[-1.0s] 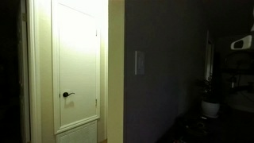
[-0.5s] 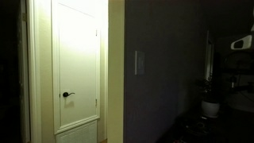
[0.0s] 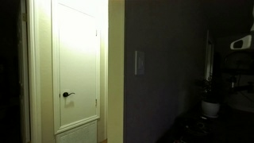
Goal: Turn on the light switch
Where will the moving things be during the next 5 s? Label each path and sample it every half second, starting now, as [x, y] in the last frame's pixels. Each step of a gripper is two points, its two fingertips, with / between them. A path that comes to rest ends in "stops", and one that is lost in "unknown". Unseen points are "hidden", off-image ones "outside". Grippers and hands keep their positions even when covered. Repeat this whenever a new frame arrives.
black robot gripper: outside [237, 106]/[235, 105] [206, 98]/[205, 97] [190, 94]/[190, 94] [190, 95]/[189, 94] [177, 90]/[177, 90] [162, 81]/[161, 80] [154, 69]/[154, 68] [148, 64]/[148, 63] [143, 64]/[143, 63] [143, 64]/[142, 63]

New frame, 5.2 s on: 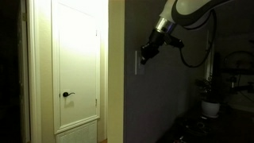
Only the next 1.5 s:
black robot gripper: [142, 64]/[142, 63] [154, 74]/[154, 73] [166, 81]/[165, 80] [177, 87]/[177, 87]

